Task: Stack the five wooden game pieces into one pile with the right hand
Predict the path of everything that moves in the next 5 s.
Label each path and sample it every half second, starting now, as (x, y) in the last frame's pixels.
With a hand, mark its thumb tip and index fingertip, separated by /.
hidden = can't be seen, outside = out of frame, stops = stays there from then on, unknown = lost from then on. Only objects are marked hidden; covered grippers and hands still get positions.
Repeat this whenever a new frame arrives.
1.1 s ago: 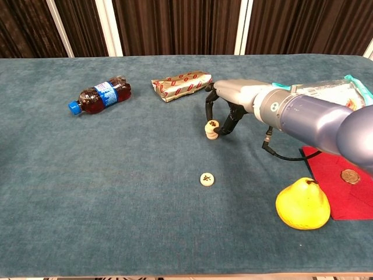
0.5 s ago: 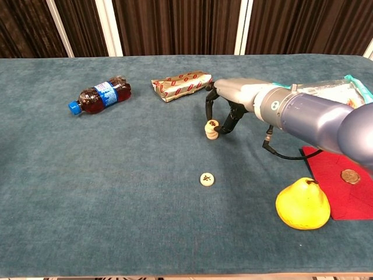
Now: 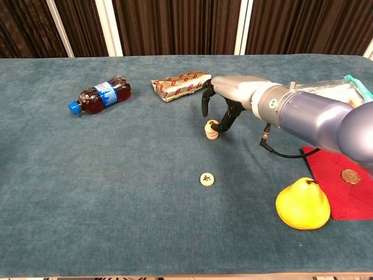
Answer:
yellow pear: (303, 205) (303, 205) (303, 205) (303, 205) (302, 206) (300, 210) stops
right robot hand: (213, 127)/(205, 115) (217, 125)/(203, 108) (221, 164)/(201, 141) (212, 183)/(191, 160) (213, 183)/(195, 162) (216, 185)/(200, 169) (214, 187)/(202, 173) (214, 187)/(204, 175) stops

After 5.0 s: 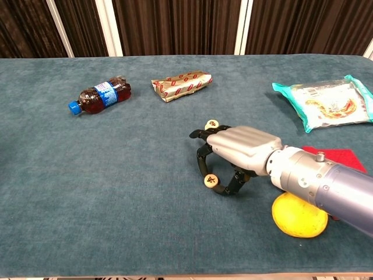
round wooden game piece: (211, 181) (215, 146) (218, 118) (215, 118) (213, 119) stops
right robot hand: (216, 187)/(206, 176) (219, 153)/(210, 141) (221, 126)/(214, 113) (218, 124)/(211, 113) (215, 125)/(209, 114) (215, 125)/(209, 115) (215, 127)/(210, 116) (215, 127)/(208, 116) (215, 123)/(208, 112) (247, 93)/(234, 72) outside

